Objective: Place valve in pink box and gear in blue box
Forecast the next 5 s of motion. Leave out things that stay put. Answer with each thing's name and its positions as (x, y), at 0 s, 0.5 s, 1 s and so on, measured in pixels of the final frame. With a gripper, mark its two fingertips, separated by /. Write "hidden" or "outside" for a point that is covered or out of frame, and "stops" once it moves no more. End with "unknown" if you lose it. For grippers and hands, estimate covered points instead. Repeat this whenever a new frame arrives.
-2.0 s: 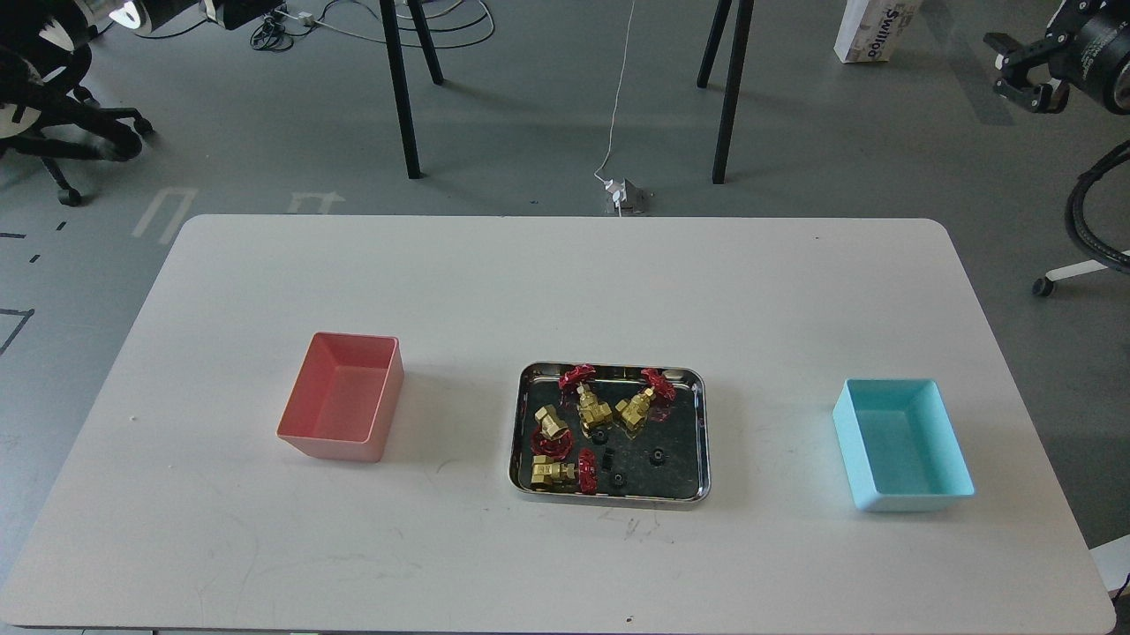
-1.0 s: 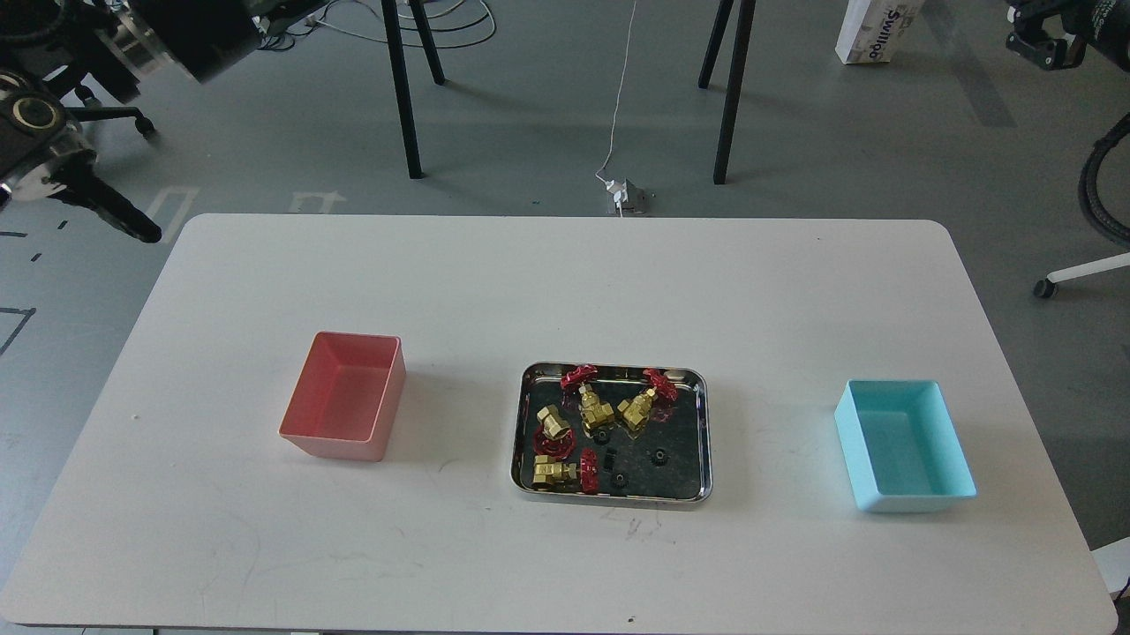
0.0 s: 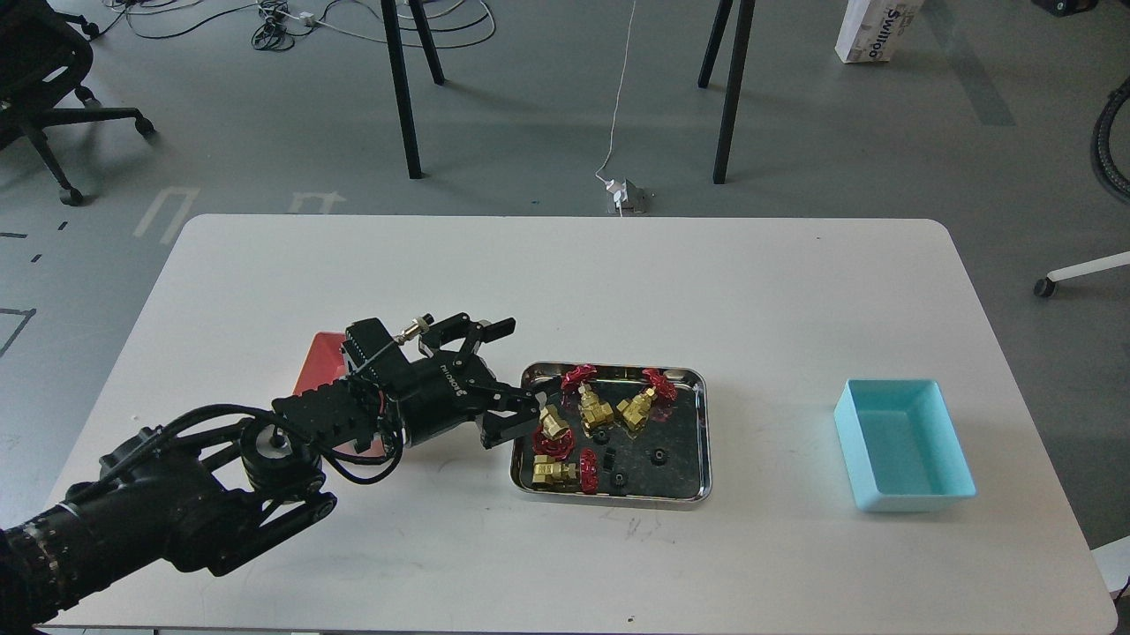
brass valve with red handwheel: (553, 430) (553, 430) (553, 430) (551, 427) (473, 367) (390, 303) (315, 349) (333, 381) (355, 405) stops
robot's left gripper: (553, 390)/(510, 340) (579, 428)/(535, 382) (571, 439)/(533, 398) (565, 423)/(550, 407) (566, 392)/(554, 380) (397, 288)/(381, 279) (317, 338)/(300, 330) (348, 383)/(321, 372) (347, 335)/(288, 323) outside/(264, 34) outside
robot's right gripper: outside outside outside outside outside outside outside outside outside (726, 82)/(779, 121) (682, 401)/(738, 363)

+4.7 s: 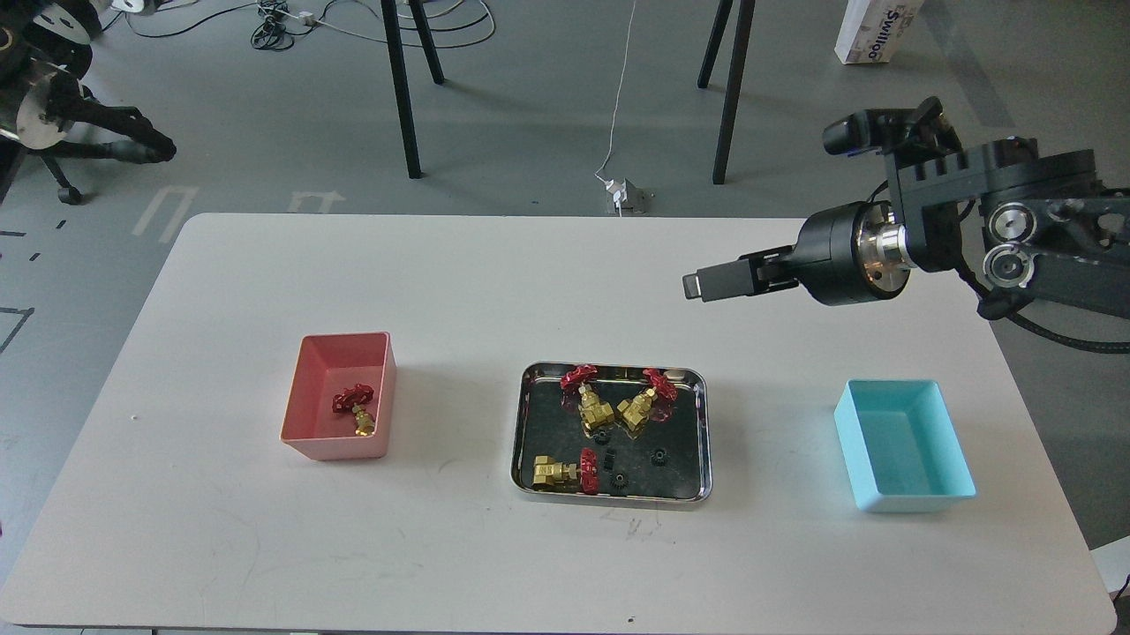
small black gear: (657, 457) hidden hidden (657, 457) (657, 457) hidden hidden hidden (652, 464) (670, 460) (782, 438)
robot's right gripper: (686, 287)/(749, 275) (668, 436)/(714, 390) (645, 461)/(678, 423) (653, 466)/(686, 432) (655, 458)/(688, 427) (640, 455)/(672, 427) (642, 456)/(669, 433) (644, 461)/(669, 441) (651, 457)/(664, 446) (650, 446)/(655, 442) (651, 373)/(657, 370)

